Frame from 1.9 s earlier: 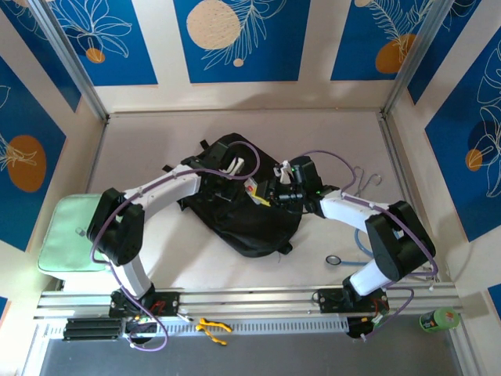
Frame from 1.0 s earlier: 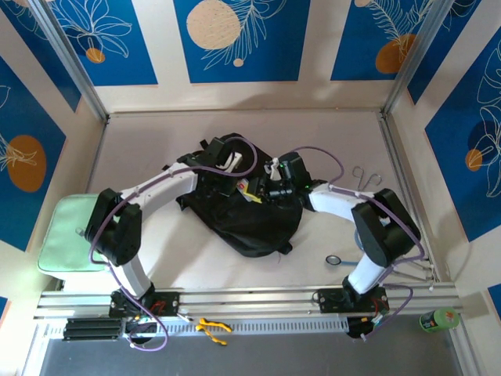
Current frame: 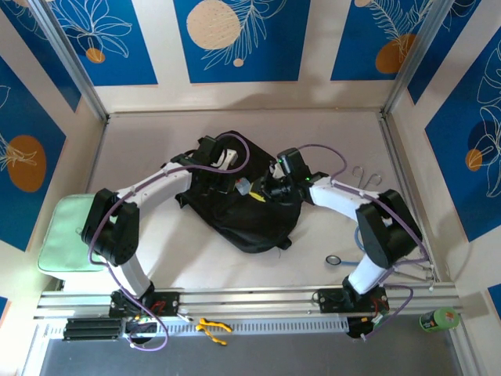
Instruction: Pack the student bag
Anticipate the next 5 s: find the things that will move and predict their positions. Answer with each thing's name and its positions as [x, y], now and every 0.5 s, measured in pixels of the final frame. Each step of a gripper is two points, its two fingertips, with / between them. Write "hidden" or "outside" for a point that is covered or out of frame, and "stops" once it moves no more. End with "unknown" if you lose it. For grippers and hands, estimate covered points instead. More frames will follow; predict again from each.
robot's left gripper: [228, 183]/[231, 184] [228, 183]/[232, 184] [230, 184]/[233, 185] [222, 177]/[235, 178] [181, 191]/[198, 184] [155, 192]/[176, 177] [150, 194]/[172, 178] [150, 195]/[171, 179] [151, 195]/[172, 179] [159, 196]/[177, 182] [188, 205]/[201, 194]
robot's right gripper: [250, 194]/[252, 196] [241, 185]/[241, 186] [243, 185]/[244, 186] [259, 175]/[267, 179] [245, 180]/[260, 182] [213, 198]/[224, 189] [206, 207]/[213, 197] [212, 204]/[216, 199] [212, 204]/[215, 201] [217, 194]/[217, 193] [225, 190]/[225, 190]

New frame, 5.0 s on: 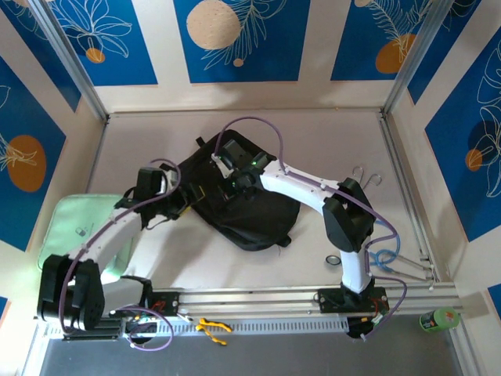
black backpack: [240, 190] [240, 190] [240, 190] [240, 190] [240, 190] [240, 190] [240, 190] [240, 190] [242, 187] [257, 172] [263, 165]
robot's left gripper: [190, 206]/[203, 195] [209, 202]/[211, 199] [211, 199]/[211, 199] [211, 200]/[211, 199] [211, 201]/[211, 201] [211, 201]/[211, 201] [210, 202]/[210, 202] [210, 202]/[210, 202] [210, 204]/[210, 203] [225, 175]/[226, 175] [210, 155]/[229, 150]
robot's right gripper: [225, 190]/[226, 190] [220, 189]/[220, 189] [217, 190]/[218, 189] [213, 192]/[222, 188] [215, 198]/[224, 194] [220, 195]/[221, 195] [228, 182]/[229, 182] [242, 174]/[242, 174] [270, 157]/[270, 157] [277, 151]/[295, 152] [305, 141]/[334, 148]

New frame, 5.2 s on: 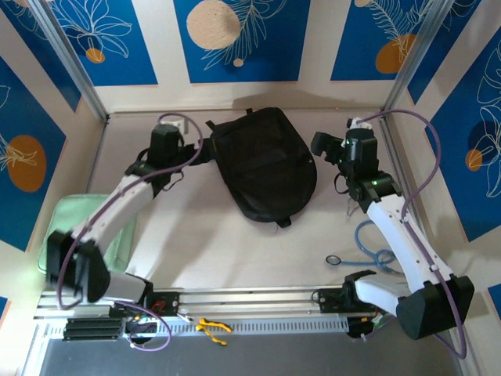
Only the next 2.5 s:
robot's left gripper: [183, 148]/[209, 145] [129, 189]/[159, 184] [139, 188]/[168, 188] [148, 183]/[175, 186] [151, 180]/[177, 183] [152, 178]/[178, 181]
robot's right gripper: [320, 138]/[350, 146] [339, 178]/[365, 191] [326, 182]/[353, 187] [317, 177]/[343, 176] [318, 176]/[344, 176] [322, 175]/[348, 177]

